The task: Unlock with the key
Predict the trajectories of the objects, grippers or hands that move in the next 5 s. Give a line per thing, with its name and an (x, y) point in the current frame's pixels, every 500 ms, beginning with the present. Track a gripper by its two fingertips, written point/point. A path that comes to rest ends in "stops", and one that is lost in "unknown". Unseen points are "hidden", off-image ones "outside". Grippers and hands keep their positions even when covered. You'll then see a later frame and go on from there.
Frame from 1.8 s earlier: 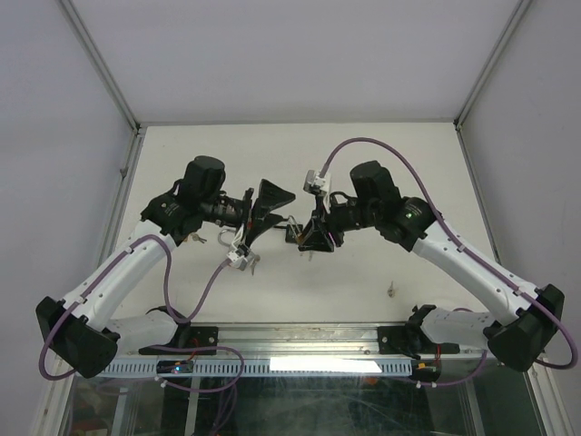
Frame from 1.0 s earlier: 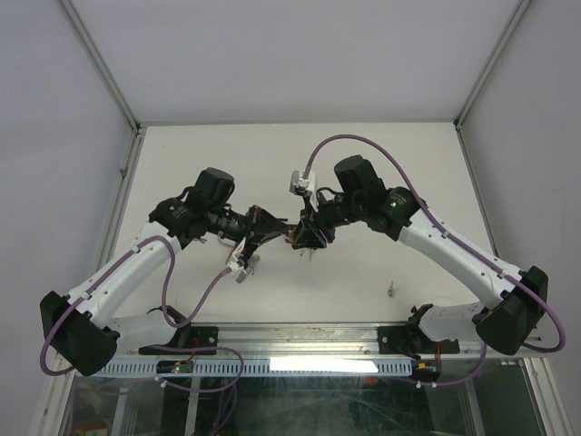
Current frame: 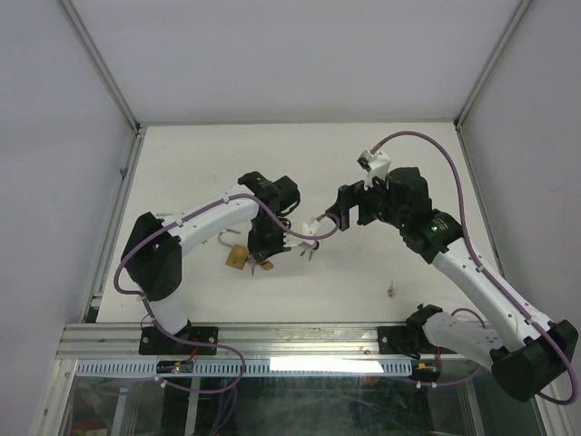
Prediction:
small silver keys on a ring: (391, 290) (391, 290) (391, 290) (392, 291) (392, 292) (392, 293) hidden (344, 292) (322, 291) (323, 286) (322, 285)
robot's left gripper: (259, 262)/(259, 263) (268, 259)/(269, 260) (268, 259)/(269, 261) (260, 249)/(282, 270) (269, 184)/(295, 204) (273, 181)/(300, 198) (272, 169)/(300, 187) (272, 169)/(300, 186) (269, 167)/(298, 184) (264, 165)/(293, 183) (262, 164)/(292, 182)
robot's right gripper: (325, 212)/(352, 198) (375, 198)/(412, 200) (395, 207)/(432, 214) (395, 209)/(432, 217) (393, 268)/(412, 282) (383, 284)/(393, 297) (382, 284)/(382, 285) (339, 296)/(339, 296) (316, 292)/(324, 291) (320, 285)/(331, 283) (320, 280)/(329, 279)

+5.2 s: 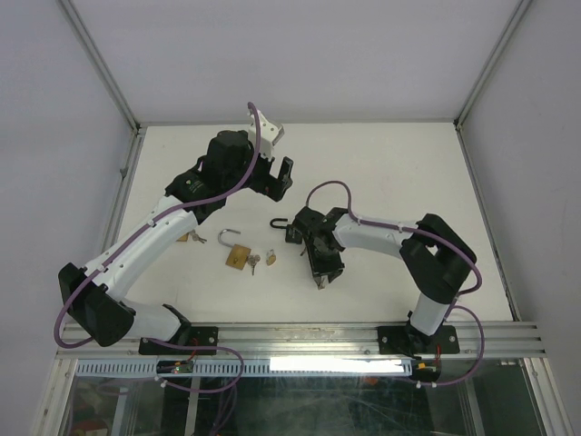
small silver keys on a ring: (321, 284) (319, 282) (318, 275) (314, 251) (311, 226) (307, 208) (305, 206) stops
robot's left gripper: (262, 164)/(292, 182) (263, 164)/(292, 182) (264, 164)/(293, 184) (282, 170)/(300, 199) (307, 191)/(304, 221) (314, 203)/(312, 224) (315, 204)/(315, 209) (315, 202)/(315, 207) stops
robot's right gripper: (319, 282)/(328, 280) (318, 283)/(318, 283) (315, 272)/(315, 272) (312, 231)/(312, 231) (305, 205)/(305, 205) (300, 196)/(300, 196) stops

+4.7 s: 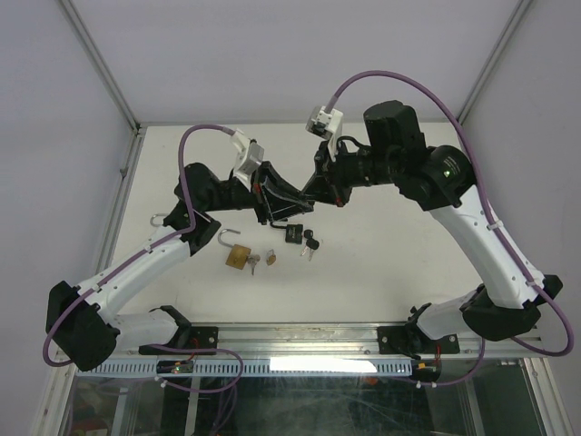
small silver keys on a ring: (308, 202) (308, 203) (308, 203) (308, 209) (308, 201) (305, 197) (306, 198) (306, 199) (309, 198) (314, 204) (320, 215)
robot's left gripper: (314, 202)/(314, 206) (314, 203)/(314, 211) (314, 203)/(314, 206) (313, 203)/(313, 206) (311, 196)/(311, 198) (311, 193)/(311, 195) (311, 193)/(311, 195) (311, 195)/(312, 197) (312, 193)/(312, 201) (310, 193)/(312, 217) (310, 199)/(309, 212)
robot's right gripper: (301, 195)/(301, 195) (300, 195)/(300, 195) (300, 195)/(300, 195) (300, 198)/(304, 188) (313, 193)/(318, 181) (299, 191)/(301, 185) (300, 189)/(301, 188) (301, 190)/(301, 190) (305, 192)/(305, 192) (314, 194)/(314, 194) (318, 211)/(318, 211)

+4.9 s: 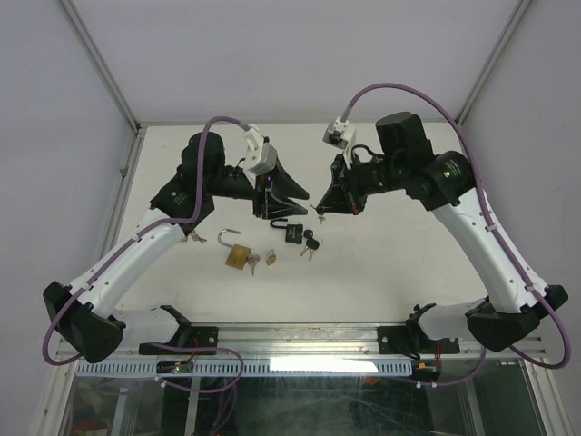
small silver keys on a ring: (320, 214) (321, 217) (322, 218) (323, 218) (320, 215) (318, 209) (317, 206) stops
robot's left gripper: (309, 196)/(308, 210) (315, 203)/(314, 214) (317, 205)/(316, 208) (318, 207)/(318, 209) (315, 207)/(315, 208) (312, 201)/(313, 202) (312, 200)/(312, 201) (311, 200)/(311, 201) (311, 200)/(311, 201) (311, 200)/(311, 201) (310, 195)/(310, 196)
robot's right gripper: (318, 209)/(318, 209) (319, 212)/(319, 212) (319, 211)/(319, 211) (320, 211)/(320, 211) (320, 212)/(323, 204) (319, 212)/(333, 184) (313, 208)/(320, 186) (317, 205)/(319, 195) (316, 204)/(317, 200) (316, 203)/(316, 203) (316, 204)/(317, 197)

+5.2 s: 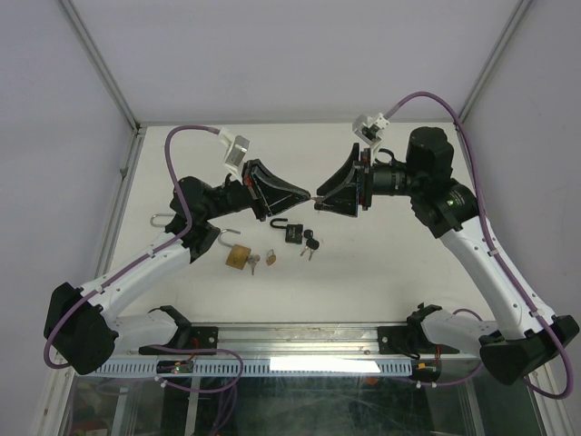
small silver keys on a ring: (318, 202) (319, 203) (321, 205) (323, 210) (326, 219) (325, 226) (323, 225) stops
robot's left gripper: (310, 193)/(310, 194) (310, 193)/(310, 194) (310, 191)/(310, 192) (310, 193)/(312, 209) (315, 210)/(314, 227) (321, 225)/(320, 227) (320, 222)/(319, 224) (319, 221)/(319, 222) (319, 221)/(319, 222) (319, 223)/(319, 225) (321, 218)/(320, 230)
robot's right gripper: (315, 204)/(317, 191) (314, 202)/(315, 194) (315, 197)/(315, 197) (320, 200)/(320, 200) (321, 211)/(321, 211) (320, 221)/(320, 221) (321, 229)/(324, 220) (319, 224)/(322, 214) (320, 220)/(320, 220) (321, 221)/(321, 221) (320, 213)/(320, 212)

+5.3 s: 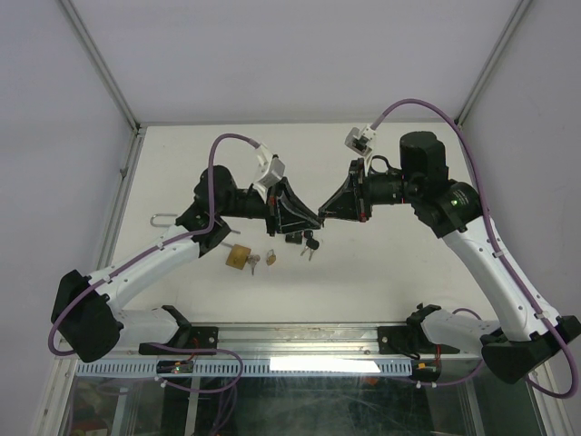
small silver keys on a ring: (321, 220) (321, 218) (321, 213) (305, 213) (302, 215) (301, 217) (301, 217) (301, 217) (302, 218) stops
robot's left gripper: (322, 221)/(321, 225) (322, 222)/(322, 223) (317, 214)/(317, 216) (297, 216)/(297, 218) (296, 220)/(296, 221) stops
robot's right gripper: (320, 211)/(320, 211) (320, 211)/(320, 211) (322, 234)/(330, 211) (314, 233)/(320, 211) (300, 223)/(301, 209) (300, 223)/(301, 215) (300, 224)/(301, 216) (299, 226)/(302, 206) (301, 219)/(302, 212) stops

